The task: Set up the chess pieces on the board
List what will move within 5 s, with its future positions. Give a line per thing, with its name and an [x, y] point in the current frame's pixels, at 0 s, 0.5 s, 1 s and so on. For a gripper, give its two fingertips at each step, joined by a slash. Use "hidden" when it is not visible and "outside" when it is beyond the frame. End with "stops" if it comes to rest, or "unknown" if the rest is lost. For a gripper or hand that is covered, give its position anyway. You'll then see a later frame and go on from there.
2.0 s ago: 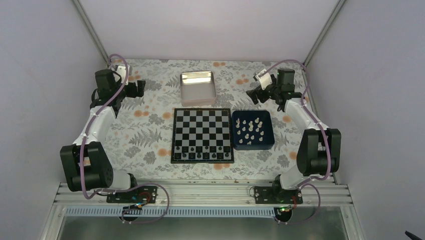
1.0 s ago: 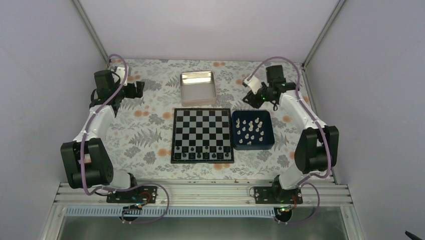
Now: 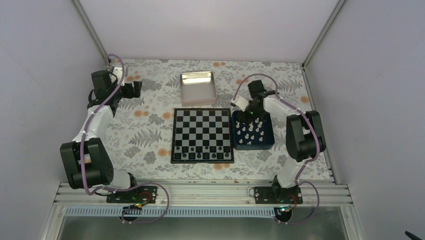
white chess piece: [238, 121] [238, 121] [238, 121] [238, 120] [238, 115] hidden hidden [218, 113] stops
robot's right gripper: [238, 121]/[241, 117] [237, 119]/[240, 116] [237, 121]/[240, 117] [238, 119]/[239, 118] [236, 108]/[236, 107] [219, 103]/[219, 102] [218, 109]/[218, 109] [218, 111]/[218, 110] [218, 117]/[221, 111] [233, 115]/[236, 109] [240, 124]/[243, 119]

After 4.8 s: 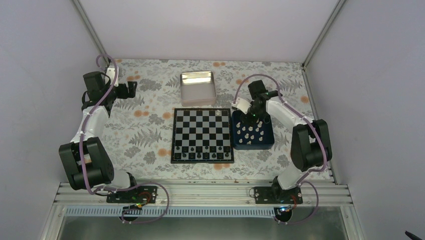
white chess piece: [238, 125] [238, 125] [238, 125] [238, 121] hidden hidden [191, 111] [189, 111] stops
robot's right gripper: [241, 123]/[245, 118] [239, 126]/[242, 120] [238, 126]/[240, 122] [240, 123]/[240, 122] [236, 102]/[237, 101] [205, 102]/[205, 101] [193, 110]/[194, 110] [191, 111]/[191, 110] [188, 110]/[188, 109] stops

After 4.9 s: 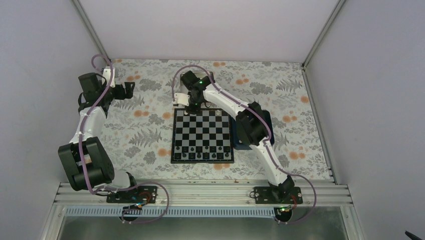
tall white chess piece: hidden hidden hidden [251, 125] [251, 125] [251, 125] [251, 125] [248, 122] [234, 113] [218, 113] [202, 113]
robot's right gripper: [188, 112]/[188, 111] [188, 113]/[188, 111] [190, 116]/[190, 110] [241, 98]/[245, 92] [251, 123]/[255, 119] [250, 127]/[253, 123] [250, 127]/[253, 123] [251, 127]/[253, 125] [232, 107]/[233, 105] [204, 107]/[205, 106] [198, 111]/[199, 109]

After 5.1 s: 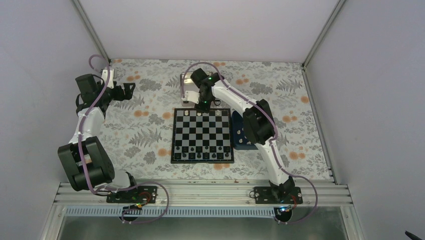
robot's right gripper: [199, 112]/[199, 110] [199, 112]/[199, 110] [199, 113]/[200, 108] [210, 110]/[212, 102] [250, 114]/[255, 107] [251, 121]/[255, 116] [260, 120]/[265, 115] [260, 124]/[265, 120] [260, 124]/[263, 122] [261, 121]/[262, 120] [235, 94]/[236, 93]

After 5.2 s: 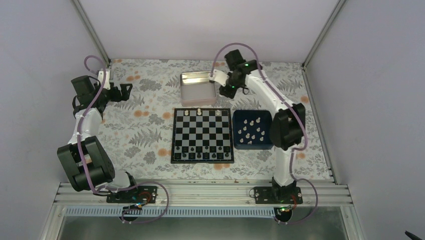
robot's right gripper: [221, 94]/[222, 92] [204, 110]/[204, 108] [204, 112]/[205, 110] [205, 112]/[205, 110] [209, 111]/[210, 105] [248, 105]/[253, 99] [253, 119]/[258, 114] [251, 123]/[255, 118] [251, 124]/[254, 120] [252, 122]/[253, 121] [231, 103]/[232, 102]

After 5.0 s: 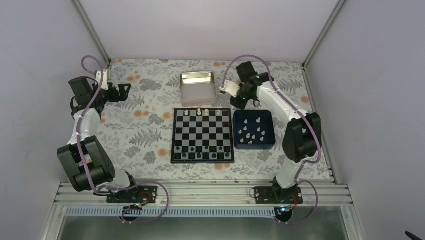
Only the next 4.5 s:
robot's right gripper: [232, 104]/[233, 102] [225, 110]/[225, 108] [224, 112]/[224, 110] [224, 113]/[225, 111] [224, 115]/[226, 109] [249, 110]/[253, 104] [258, 120]/[263, 115] [257, 120]/[260, 117] [258, 119]/[259, 118] [230, 97]/[230, 96]

